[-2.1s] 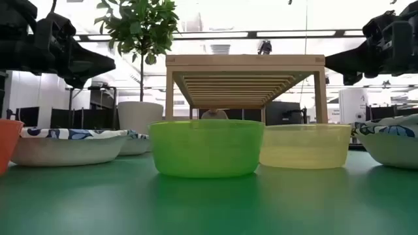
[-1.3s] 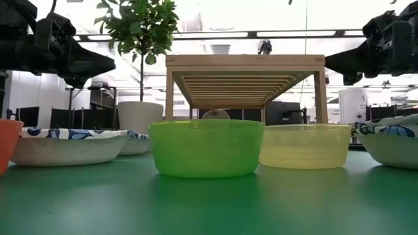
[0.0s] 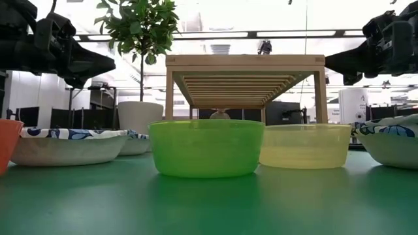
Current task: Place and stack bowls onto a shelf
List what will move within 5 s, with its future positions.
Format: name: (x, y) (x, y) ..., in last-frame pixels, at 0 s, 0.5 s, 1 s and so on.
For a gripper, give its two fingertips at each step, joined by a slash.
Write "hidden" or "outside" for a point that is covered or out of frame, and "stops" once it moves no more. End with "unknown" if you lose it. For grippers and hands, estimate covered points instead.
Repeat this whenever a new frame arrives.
blue-patterned paper bowl: (400, 132) (400, 132) (400, 132) (400, 132) (400, 132) (400, 132) (400, 132) (400, 132) (401, 131) (401, 126) (397, 90)
blue-patterned paper bowl: (400, 146) (400, 146) (400, 146) (400, 146) (400, 146) (400, 146) (400, 146) (400, 146) (401, 146) (401, 144) (399, 127)
robot's right gripper: (322, 73)/(320, 74) (322, 73)/(320, 75) (344, 16)/(340, 21) outside (388, 73)/(388, 75) (372, 87)/(372, 89) (388, 100)/(386, 106) (385, 119)/(377, 123) (386, 139)/(380, 140) (390, 133)/(389, 133) (408, 89)/(408, 89)

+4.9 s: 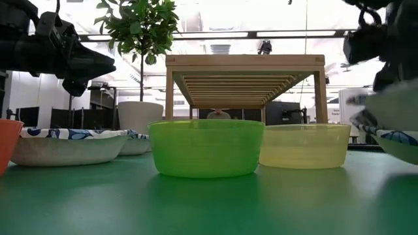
blue-patterned paper bowl: (400, 108) (387, 17) (388, 85) (386, 103) (387, 105) (394, 122) (396, 131) (396, 131) (396, 131) (396, 131) (363, 75)
blue-patterned paper bowl: (402, 139) (388, 78) (389, 117) (387, 126) (385, 127) (391, 139) (395, 145) stops
robot's right gripper: (407, 103)/(406, 104) (406, 36)/(405, 37) (388, 83)/(388, 86) (390, 74)/(391, 79) (385, 25)/(384, 29) (414, 75)/outside (374, 15)/(369, 37) outside outside outside outside

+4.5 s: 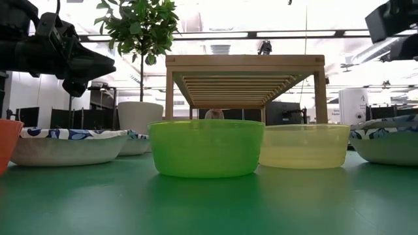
blue-patterned paper bowl: (396, 131) (363, 75) (330, 18) (275, 13) (253, 33) hidden hidden hidden hidden hidden hidden
robot's left gripper: (114, 69)/(113, 64) (114, 69)/(113, 64) (114, 69)/(113, 64) (114, 69)/(113, 64) (114, 69)/(113, 65) (114, 70)/(113, 66) (115, 70)/(114, 65) (112, 63)/(111, 55) (103, 21)/(101, 12) (28, 67)/(31, 62) outside
robot's right gripper: outside outside outside outside (249, 49)/(249, 49) (234, 72)/(234, 71) (235, 62)/(237, 59) (261, 5)/(260, 8) (289, 7)/(286, 11) (293, 29)/(292, 31) (293, 29)/(291, 31)

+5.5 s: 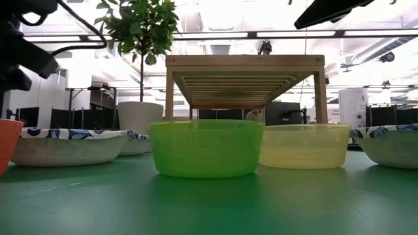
pink plastic bowl: hidden hidden hidden hidden hidden hidden (238, 41) (233, 52) stops
robot's left gripper: outside outside outside outside (141, 4)/(141, 4) (207, 27)/(207, 27) (222, 46)/(222, 46) (220, 57)/(222, 56) (207, 19)/(208, 15) outside outside
robot's right gripper: (293, 29)/(292, 31) (292, 29)/(291, 31) (293, 29)/(292, 31) (297, 29)/(295, 31) (313, 23)/(309, 25) (318, 16)/(315, 18) (320, 19)/(316, 21) (320, 19)/(317, 22) (318, 31)/(315, 34) (324, 25)/(321, 30) (373, 64)/(371, 67)

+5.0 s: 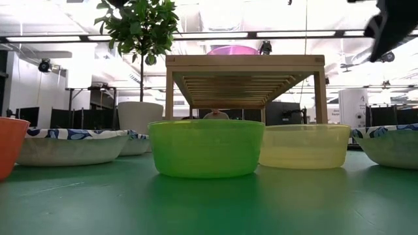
blue-patterned paper bowl: (397, 146) (397, 146) (397, 146) (397, 146) hidden hidden hidden (238, 39) hidden hidden hidden
robot's left gripper: outside (146, 6)/outside (147, 5)/outside (147, 5)/outside outside outside (146, 16)/(145, 9) (134, 25)/(132, 18) (132, 29)/(130, 22) (129, 35)/(128, 28) (119, 66)/(120, 61)
robot's right gripper: (373, 64)/(371, 67) (388, 98)/(385, 100) (386, 125)/(379, 124) (393, 151)/(385, 150) (404, 130)/(404, 130) outside outside (256, 38)/(256, 38) (245, 68)/(246, 69) (247, 56)/(252, 61) (269, 33)/(271, 37)

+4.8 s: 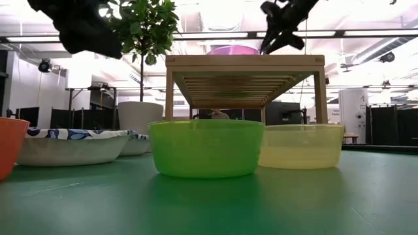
orange plastic bowl: (8, 147) (8, 147) (8, 147) (8, 147) (8, 147) (8, 147) (8, 147) hidden hidden (59, 1) (183, 6)
robot's left gripper: (120, 56)/(121, 50) (112, 84)/(113, 81) (84, 81)/(81, 72) (54, 58)/(48, 36) outside outside outside outside outside outside (183, 1)/(183, 1)
robot's right gripper: (262, 45)/(266, 50) (271, 8)/(271, 12) (291, 17)/(288, 20) (284, 19)/(282, 22) stops

